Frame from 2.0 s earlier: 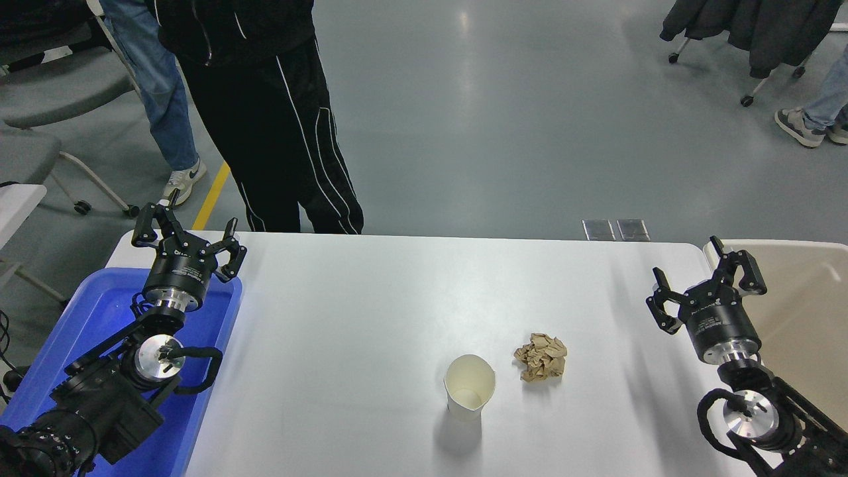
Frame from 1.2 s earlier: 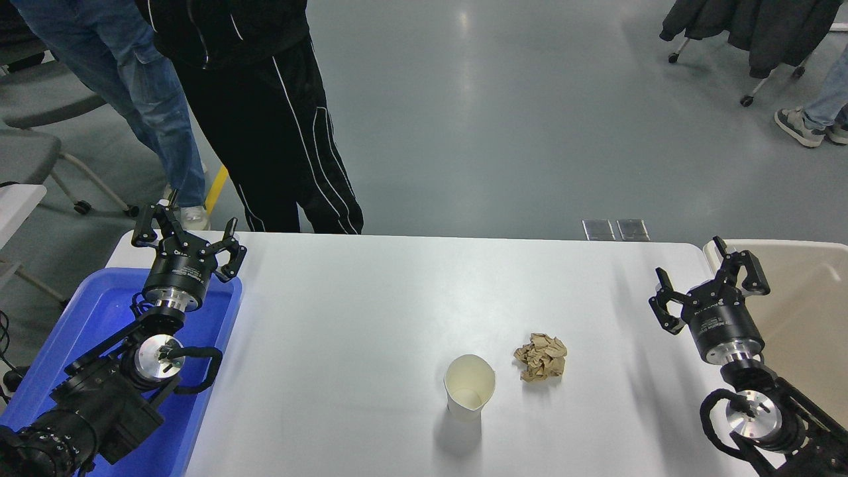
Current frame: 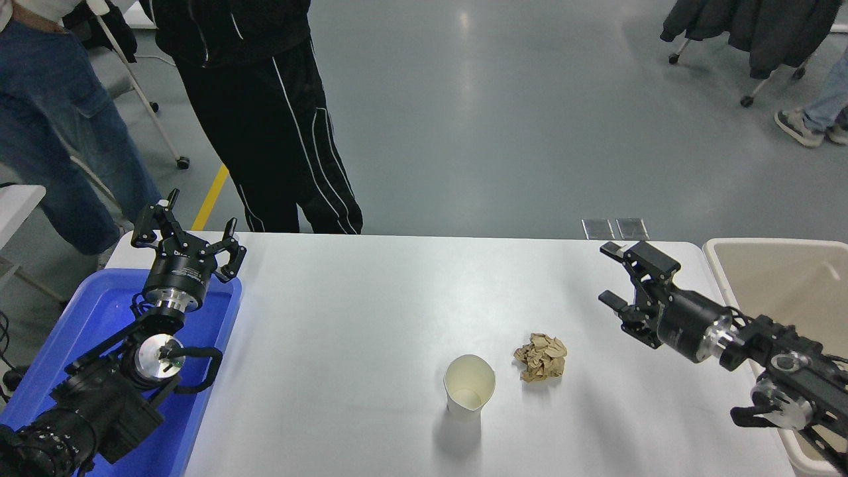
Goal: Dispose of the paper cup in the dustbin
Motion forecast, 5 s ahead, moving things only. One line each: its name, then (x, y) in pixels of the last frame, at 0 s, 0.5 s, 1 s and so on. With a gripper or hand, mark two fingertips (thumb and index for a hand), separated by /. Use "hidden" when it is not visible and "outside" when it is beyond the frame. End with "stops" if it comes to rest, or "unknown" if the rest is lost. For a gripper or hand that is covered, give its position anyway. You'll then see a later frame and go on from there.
white paper cup: (469, 387) (469, 387) (469, 387) (469, 387) (469, 387) (469, 387) (469, 387) (468, 381) (480, 343) (494, 293) (528, 278)
right gripper: (602, 297)/(604, 248) (575, 306)/(544, 282) (515, 345)/(499, 335) (493, 380)/(478, 367) (484, 391)/(469, 376) (477, 393)/(461, 379) (485, 385)/(467, 372) (486, 375)/(472, 360) (501, 334)/(485, 322) (517, 278)/(498, 268) (555, 264)/(536, 254)

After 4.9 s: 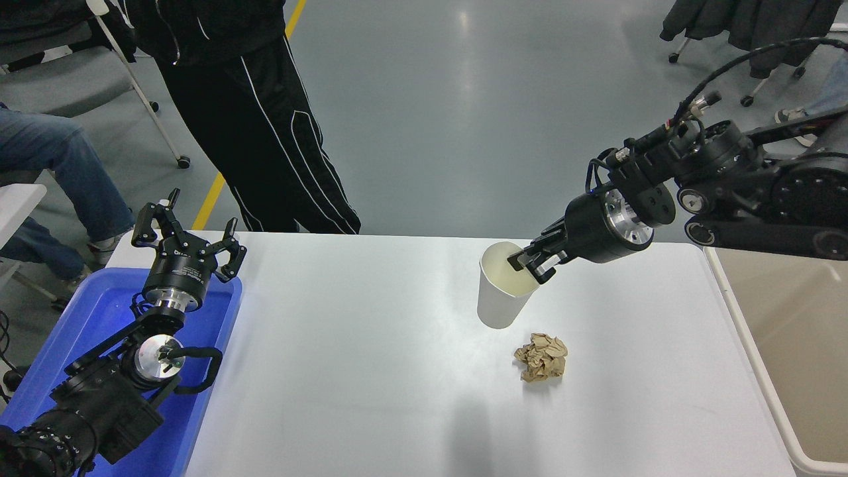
white paper cup: (505, 285) (624, 248) (744, 264) (813, 298) (837, 332) (838, 348) (814, 372) hidden hidden hidden hidden
right gripper: (529, 269)/(510, 260) (662, 242)/(641, 232) (786, 262)/(767, 255) outside outside outside outside outside outside outside (752, 226)/(798, 178)
human hand on the left: outside outside outside outside outside outside (68, 17)/(69, 36) (30, 23)/(30, 42) (24, 27)/(25, 53) (8, 24)/(11, 48) (64, 37)/(70, 68)
human hand on the right: outside outside outside outside outside outside (77, 9)/(73, 28) (41, 16)/(33, 38) (20, 17)/(18, 36) (4, 12)/(3, 34) (63, 28)/(57, 56)

